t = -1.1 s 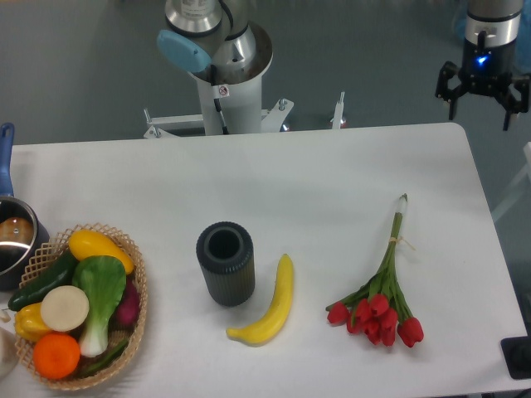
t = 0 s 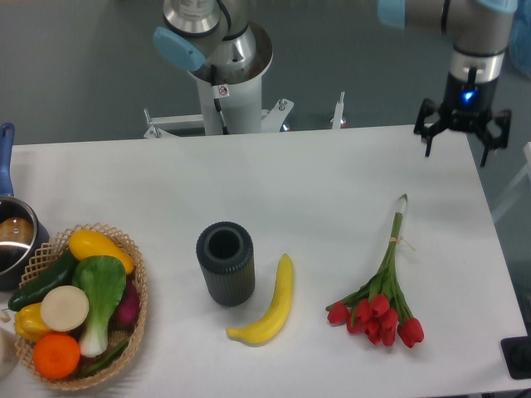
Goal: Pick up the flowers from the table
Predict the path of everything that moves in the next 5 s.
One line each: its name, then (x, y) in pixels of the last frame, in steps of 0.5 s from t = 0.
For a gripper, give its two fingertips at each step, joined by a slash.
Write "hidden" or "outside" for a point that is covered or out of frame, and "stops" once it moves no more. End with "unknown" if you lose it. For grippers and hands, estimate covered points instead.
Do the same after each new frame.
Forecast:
gripper: (481, 160)/(431, 153) (440, 215)/(394, 201) (423, 239)/(380, 224) (417, 264)/(375, 247) (411, 273)/(370, 256) (407, 276)/(366, 258) (409, 278)/(368, 260) (408, 273)/(368, 256) (402, 272)/(373, 260) (396, 271)/(378, 263) (392, 267)/(380, 262)

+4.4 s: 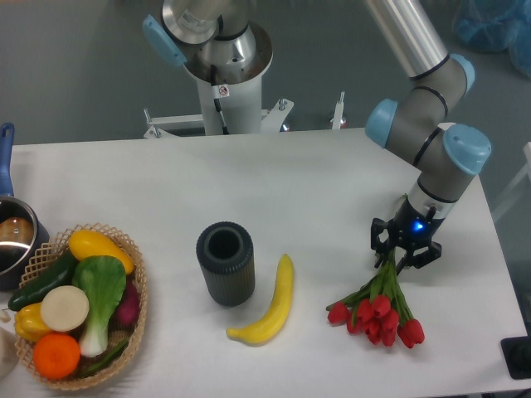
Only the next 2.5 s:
bouquet of red tulips: (382, 292) (382, 290) (383, 288) (395, 280) (423, 259) (460, 226)
gripper: (398, 272)/(378, 263) (392, 268)/(378, 262) (392, 266)/(382, 262) (405, 258)/(393, 254) (427, 242)/(413, 238) (456, 212)/(442, 207)

